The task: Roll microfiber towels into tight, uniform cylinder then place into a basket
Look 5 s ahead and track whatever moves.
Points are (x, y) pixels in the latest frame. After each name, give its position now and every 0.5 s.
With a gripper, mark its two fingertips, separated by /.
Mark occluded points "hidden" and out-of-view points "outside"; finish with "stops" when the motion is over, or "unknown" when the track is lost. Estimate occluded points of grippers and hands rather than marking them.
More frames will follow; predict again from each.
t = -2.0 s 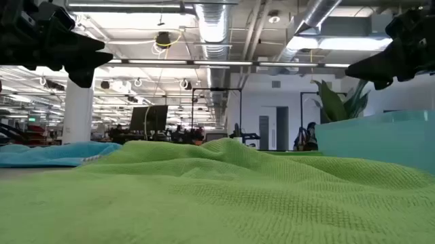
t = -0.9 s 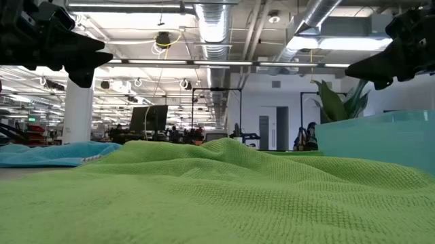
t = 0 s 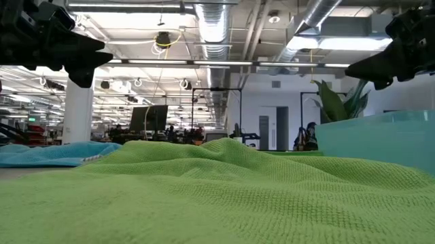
right gripper: (345, 71)/(347, 74) (345, 71)/(347, 74) (345, 71)/(347, 74) (345, 71)/(347, 74) (345, 71)/(347, 74) (345, 71)/(346, 74) (345, 61)/(345, 65) (347, 37)/(344, 44) outside outside outside

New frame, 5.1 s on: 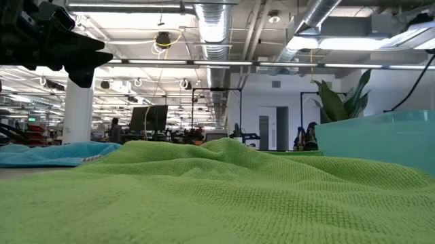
green microfiber towel: (226, 188) (226, 188) (226, 188) (226, 188) (226, 188) (226, 188) (226, 188) (203, 182) (186, 163) (203, 161) (211, 164)
right gripper: outside outside outside outside outside outside (434, 237)/(425, 225) (349, 214)/(309, 193) (270, 187)/(260, 177) (265, 168)/(262, 165) (300, 171)/(292, 167)

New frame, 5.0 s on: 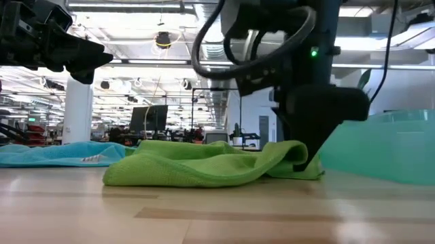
left gripper: (104, 48)/(113, 57) (104, 48)/(113, 57) (104, 48)/(113, 58) (104, 48)/(113, 58) (107, 57)/(115, 65) (112, 72)/(118, 77) (118, 88)/(122, 89) (95, 109)/(115, 109) (81, 142)/(120, 139) (87, 163)/(128, 157) (94, 174)/(131, 165)
right gripper: (300, 171)/(292, 167) (339, 156)/(317, 145) (327, 163)/(309, 150) (322, 181)/(314, 173) (321, 171)/(315, 168) (319, 153)/(314, 151) (317, 135)/(313, 134) (315, 127)/(311, 126) stops

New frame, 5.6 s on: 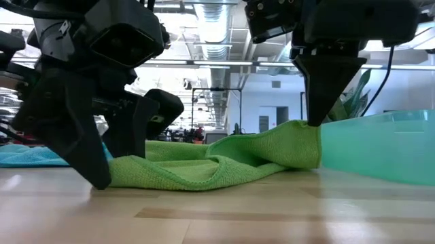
green microfiber towel: (215, 158) (211, 140) (208, 121) (207, 100) (205, 80) (197, 74) (185, 71) (191, 75) (198, 79) (204, 83) (199, 101)
left gripper: (103, 187)/(135, 175) (111, 121)/(124, 114) outside outside outside outside outside outside outside outside outside
right gripper: (315, 126)/(311, 125) (322, 105)/(318, 103) outside outside outside outside outside outside outside outside outside

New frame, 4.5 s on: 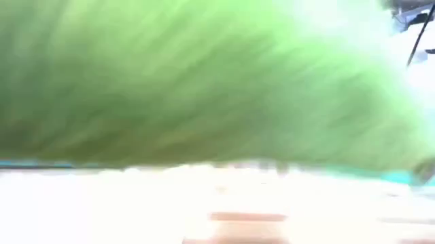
green microfiber towel: (204, 83) (199, 101) (195, 119) (191, 133) (191, 134) (191, 135) (192, 137) (191, 138) (187, 135) (183, 141) (178, 142)
left gripper: outside outside outside (111, 74)/(116, 71) (121, 74)/(126, 71) (129, 74)/(134, 71) (120, 78)/(125, 76) (115, 81)/(120, 78) (126, 80)/(131, 78) (115, 99)/(120, 96) (87, 99)/(93, 96)
right gripper: outside outside outside (295, 77)/(291, 76) (286, 78)/(283, 76) (280, 79)/(277, 77) (292, 88)/(288, 87) (298, 96)/(293, 94) (282, 93)/(278, 91) (285, 97)/(281, 95) (291, 102)/(287, 100)

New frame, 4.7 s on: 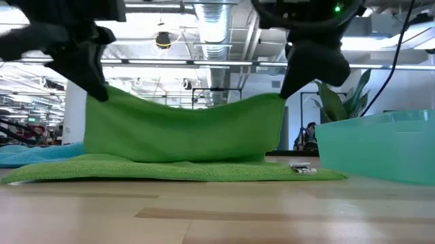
green microfiber towel: (179, 143) (178, 141) (178, 143) (177, 145) (177, 146) (176, 146) (177, 155) (175, 163) (174, 165) stops
left gripper: (102, 101)/(107, 98) (77, 98)/(84, 94) (52, 117)/(59, 114) (36, 124)/(44, 120) (32, 123)/(41, 120) (26, 123)/(35, 120) (24, 122)/(40, 123) (54, 118)/(71, 119) (107, 102)/(116, 101) (132, 133)/(140, 130) (111, 162)/(118, 158)
right gripper: (284, 99)/(280, 97) (296, 104)/(291, 102) (312, 116)/(307, 114) (329, 128)/(323, 125) (331, 133)/(325, 130) (334, 135)/(327, 132) (336, 135)/(329, 132) (334, 125)/(325, 122) (298, 69)/(291, 66) (297, 69)/(293, 66) (295, 53)/(291, 51)

